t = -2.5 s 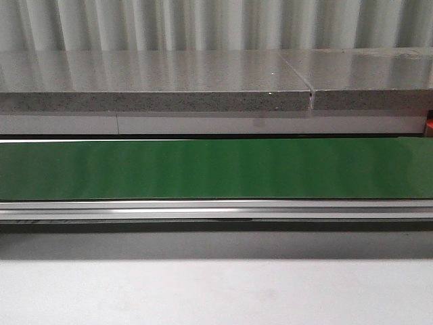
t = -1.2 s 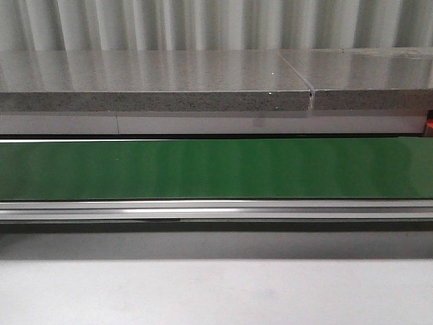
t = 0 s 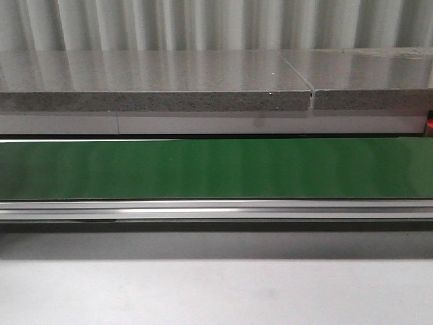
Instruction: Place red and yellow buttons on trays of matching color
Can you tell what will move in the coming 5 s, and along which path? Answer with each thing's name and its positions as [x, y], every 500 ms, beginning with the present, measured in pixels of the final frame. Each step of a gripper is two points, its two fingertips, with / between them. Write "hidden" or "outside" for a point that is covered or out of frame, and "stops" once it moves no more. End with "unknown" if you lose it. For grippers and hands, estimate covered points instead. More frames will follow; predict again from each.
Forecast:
red mushroom push button: hidden hidden hidden [29, 140] [52, 140] [82, 139] [106, 139] [132, 139] [153, 139] [177, 138] [201, 138]

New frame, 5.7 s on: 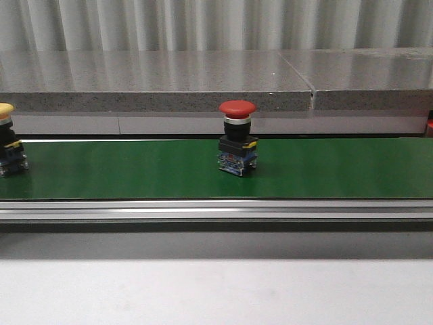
red mushroom push button: [237, 138] [265, 137] [290, 137] [316, 137] [342, 137] [368, 137] [393, 131] [405, 123] hidden hidden hidden
yellow mushroom push button: [3, 140] [28, 139] [51, 139] [76, 139] [101, 139] [126, 139] [151, 138] [177, 138] [202, 138] [225, 137] [251, 137]
robot's right gripper: outside outside outside outside outside [408, 96]/outside [373, 130]/[402, 132] [429, 77]/outside outside outside outside

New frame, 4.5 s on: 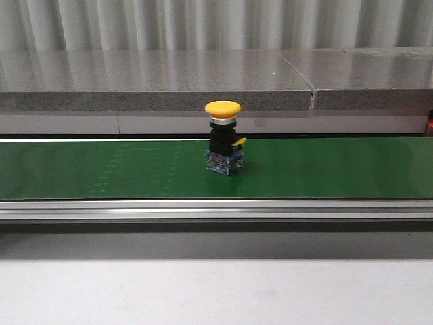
yellow mushroom push button: [224, 137] [249, 137] [273, 137] [297, 137] [323, 137] [350, 136] [376, 136] [400, 135] [411, 135] hidden hidden
robot's right gripper: outside outside outside outside outside outside [391, 116]/outside [384, 132]/[407, 132] [428, 115]/outside outside outside

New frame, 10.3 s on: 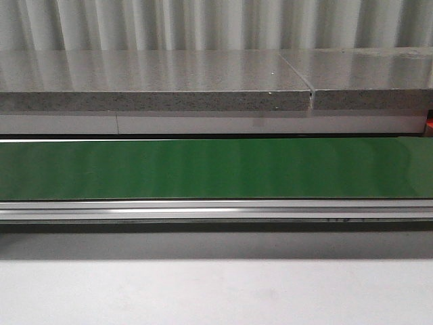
red mushroom push button: hidden hidden hidden hidden hidden hidden hidden hidden [1, 143] [13, 143] [27, 142]

